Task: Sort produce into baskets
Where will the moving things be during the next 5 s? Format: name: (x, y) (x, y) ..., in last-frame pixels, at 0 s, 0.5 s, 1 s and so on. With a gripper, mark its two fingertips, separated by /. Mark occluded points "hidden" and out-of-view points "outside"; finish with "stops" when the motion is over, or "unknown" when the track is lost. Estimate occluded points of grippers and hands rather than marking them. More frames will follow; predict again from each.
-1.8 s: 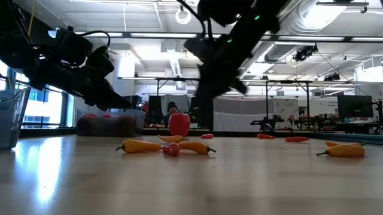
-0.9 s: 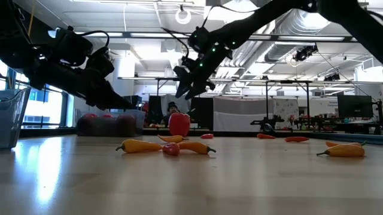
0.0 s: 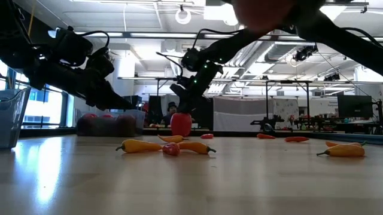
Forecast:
red bell pepper: (181, 124) (175, 96) (206, 84) (240, 60) hidden hidden hidden hidden hidden hidden hidden
robot's left gripper: (133, 108)/(133, 108) (133, 108)/(133, 108) (133, 108)/(133, 108) (133, 108)/(133, 108) (132, 110)/(132, 110) (129, 114)/(129, 114) (129, 114)/(129, 114) (129, 114)/(129, 114) (129, 114)/(129, 114) (129, 115)/(129, 115) (131, 111)/(131, 111)
robot's right gripper: (178, 115)/(180, 116) (174, 88)/(174, 88) (199, 75)/(200, 75) (261, 34)/(262, 34) outside outside outside outside outside outside outside

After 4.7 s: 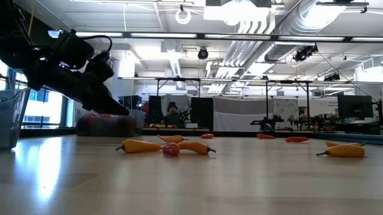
small orange pepper: (172, 139) (172, 139) (172, 139) (172, 139) (172, 139) (171, 133) (128, 82) hidden hidden hidden hidden
robot's left gripper: (129, 115)/(129, 115) (130, 110)/(130, 110) (142, 103)/(141, 102) (152, 120)/(148, 120) (163, 136)/(160, 138) (169, 143)/(168, 143) (141, 92)/(141, 92) (11, 57)/(11, 57) outside outside outside
robot's right gripper: outside (377, 73)/(377, 73) (219, 114)/(219, 114) (206, 102)/(206, 102) (205, 100)/(205, 100) (205, 100)/(205, 100) (204, 99)/(204, 99) (204, 97)/(204, 97) (206, 87)/(206, 87) (180, 87)/(181, 87) (153, 117)/(169, 122)

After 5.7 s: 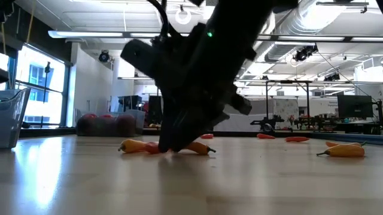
small orange pepper: (194, 148) (191, 148) (163, 129) (115, 94) (91, 73) (68, 52) (54, 40) hidden hidden hidden hidden
small yellow-orange pepper: (136, 146) (136, 146) (135, 146) (133, 146) (133, 146) (133, 146) (133, 146) (133, 146) (133, 146) (117, 146) (97, 145)
small red pepper: (154, 148) (156, 148) (150, 147) (142, 147) stops
robot's left gripper: outside outside outside (51, 53)/(23, 51) (73, 41)/(47, 44) (50, 39)/(48, 39) (4, 33)/(3, 33) outside outside outside outside
robot's right gripper: (164, 148)/(174, 149) (204, 156)/(215, 151) (192, 143)/(193, 142) (105, 80)/(105, 80) (75, 49)/(75, 49) (76, 49)/(76, 49) (80, 56)/(96, 67) (136, 113)/(155, 116) (142, 134)/(161, 137) (146, 139)/(164, 141) (149, 133)/(162, 133)

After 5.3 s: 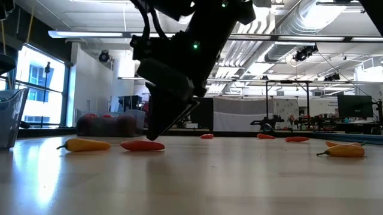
small red pepper: (143, 146) (116, 123) (93, 101) (81, 80) (72, 66) (69, 62) (68, 61) (68, 62) (29, 47) hidden hidden
robot's left gripper: outside outside outside (59, 62)/(34, 45) (67, 67)/(50, 54) (61, 69)/(42, 55) (65, 62)/(47, 46) (68, 65)/(59, 58) (38, 57)/(38, 56) outside outside
robot's right gripper: (152, 137)/(161, 132) (157, 153)/(160, 151) (96, 99)/(96, 99) (82, 74)/(82, 75) (80, 73)/(80, 73) (78, 70)/(78, 70) (78, 71)/(78, 71) (77, 70)/(77, 71) (72, 66)/(87, 73) (106, 91)/(121, 95) (144, 113)/(153, 115)

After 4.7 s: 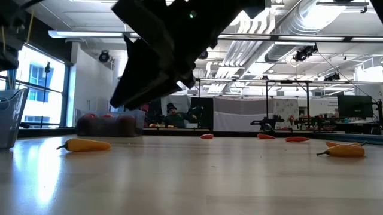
robot's left gripper: outside outside outside (78, 37)/(78, 37) (134, 59)/(134, 59) (157, 74)/(157, 74) (159, 78)/(159, 78) stops
robot's right gripper: (115, 103)/(128, 106) (165, 111)/(172, 111) (187, 113)/(191, 110) (217, 115)/(220, 115) (258, 121)/(260, 121) (265, 127)/(269, 126) (261, 135)/(264, 133) (261, 137)/(262, 136) (265, 137)/(265, 137) (266, 138)/(267, 137) (268, 140)/(268, 139)

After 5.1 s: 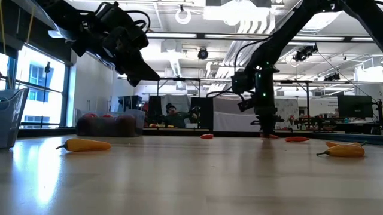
small red pepper: (269, 136) (220, 93) (179, 54) (174, 40) (173, 39) (146, 37) (108, 30) hidden hidden hidden hidden
robot's left gripper: (159, 79)/(159, 79) (164, 71)/(164, 71) (169, 66)/(169, 63) (176, 49)/(174, 43) (176, 45)/(176, 45) (161, 52)/(161, 52) (37, 39)/(37, 39) outside outside (68, 53)/(57, 48) (129, 22)/(128, 22)
robot's right gripper: (267, 139)/(267, 139) (210, 104)/(210, 104) (176, 50)/(176, 50) (172, 37)/(172, 37) (172, 33)/(172, 35) (179, 19)/(182, 32) (190, 37)/(192, 47) (193, 46)/(196, 55) (207, 62)/(211, 72) (279, 88)/(277, 97) (332, 120)/(323, 122)

